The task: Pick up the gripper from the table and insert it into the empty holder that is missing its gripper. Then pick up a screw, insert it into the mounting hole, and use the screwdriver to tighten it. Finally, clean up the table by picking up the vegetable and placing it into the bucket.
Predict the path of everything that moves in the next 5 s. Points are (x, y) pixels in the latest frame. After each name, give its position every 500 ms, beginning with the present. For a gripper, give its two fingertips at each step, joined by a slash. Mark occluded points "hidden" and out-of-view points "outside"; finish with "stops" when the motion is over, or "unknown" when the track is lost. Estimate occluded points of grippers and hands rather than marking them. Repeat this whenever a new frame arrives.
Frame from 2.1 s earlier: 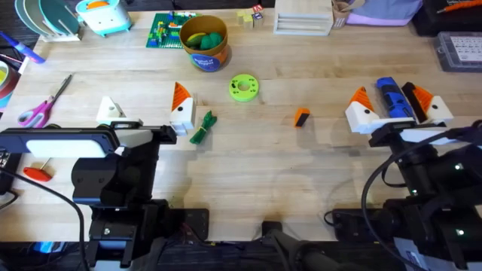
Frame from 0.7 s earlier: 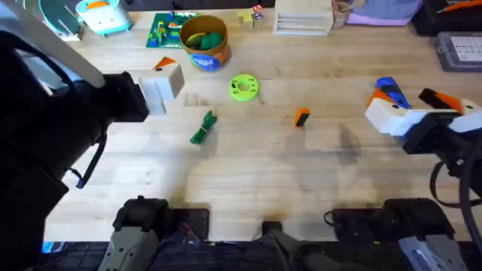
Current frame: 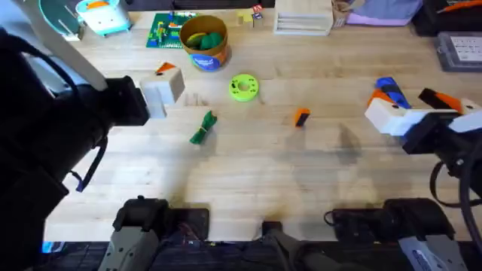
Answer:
left gripper: (90, 74)/(166, 62) (101, 83)/(173, 75) (114, 69)/(186, 64) (158, 83)/(222, 89) (182, 95)/(241, 113) (198, 101)/(255, 130) (213, 107)/(268, 147) (219, 109)/(273, 154) stops
right gripper: (377, 89)/(421, 92) (377, 89)/(421, 92) (377, 89)/(421, 92) (377, 89)/(421, 92) (377, 89)/(421, 92) (377, 89)/(421, 92) (377, 89)/(421, 92) (372, 93)/(415, 97) (364, 100)/(404, 106) (349, 106)/(377, 114) (307, 112)/(331, 119)

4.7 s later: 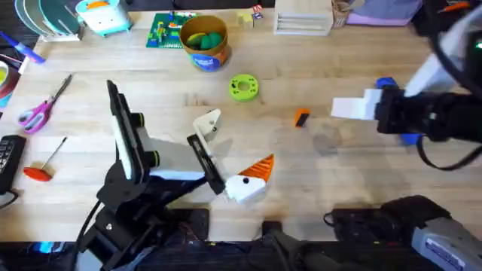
orange and black gripper finger: (301, 117) (301, 117) (301, 117) (301, 117) (301, 117) (303, 112) (314, 105) (323, 111) (304, 115) (284, 118) (271, 119)
right gripper: (336, 108)/(360, 117) (287, 114)/(311, 121) (284, 111)/(308, 122) (288, 112)/(309, 122) (296, 114)/(306, 120) (303, 108)/(310, 113) (316, 102)/(323, 108) (327, 108)/(332, 114) (309, 111)/(314, 118) (292, 114)/(295, 122) (279, 114)/(282, 122)

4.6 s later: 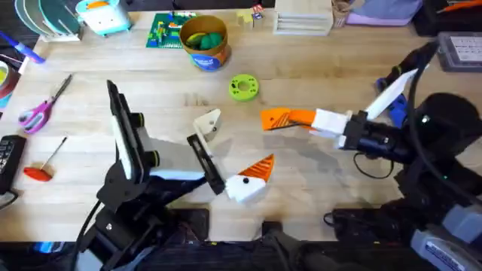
orange and black gripper finger: (280, 119) (269, 119) (257, 119) (246, 120) (237, 123) (230, 125) (219, 120) (223, 122) (227, 126) stops
left gripper: (219, 109)/(273, 154) (219, 109)/(273, 154) (219, 109)/(273, 154) (219, 109)/(273, 153) (217, 108)/(272, 151) (218, 108)/(273, 152) (212, 105)/(269, 145) (215, 107)/(270, 149) (221, 110)/(274, 157) (225, 113)/(277, 163) (249, 122)/(277, 163)
right gripper: (288, 115)/(291, 123) (276, 114)/(279, 122) (264, 112)/(267, 121) (252, 112)/(255, 120) (243, 114)/(247, 123) (235, 115)/(239, 124) (221, 108)/(225, 119) (220, 110)/(225, 122) (221, 114)/(227, 126) (220, 114)/(231, 132) (238, 82)/(247, 102)

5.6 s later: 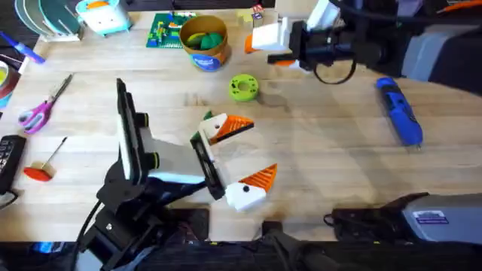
right gripper: (246, 47)/(267, 59) (236, 71)/(261, 72) (224, 86)/(246, 86) (226, 90)/(246, 88) (227, 92)/(245, 89) (227, 91)/(244, 88) (227, 91)/(242, 88) (226, 92)/(241, 88) (227, 92)/(240, 88) (228, 90)/(240, 87) (230, 89)/(240, 87)

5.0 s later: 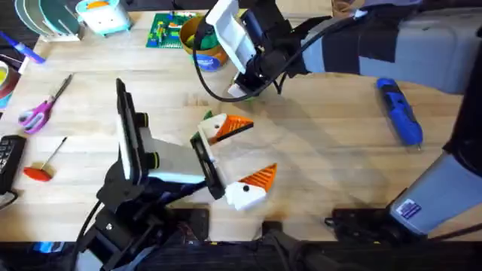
right gripper: (230, 89)/(240, 87) (231, 88)/(240, 87) (233, 87)/(237, 86) (233, 87)/(237, 86) (230, 89)/(240, 87) (231, 89)/(239, 87) (231, 88)/(239, 87) (232, 88)/(238, 87) (233, 86)/(237, 85) (234, 78)/(238, 77) (232, 76)/(236, 74)

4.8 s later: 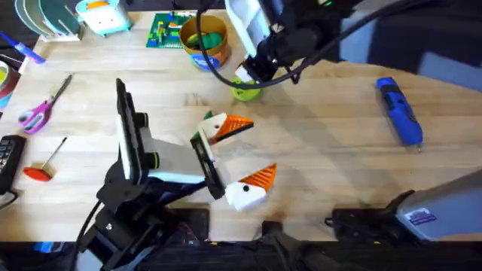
right gripper: (236, 72)/(240, 70) (227, 84)/(231, 81) (219, 96)/(222, 92) (210, 108)/(213, 103) (213, 115)/(216, 111) (211, 120)/(214, 116) (211, 122)/(214, 118) (212, 124)/(215, 121) (214, 128)/(222, 120) (225, 128)/(239, 116) (236, 132)/(257, 115)

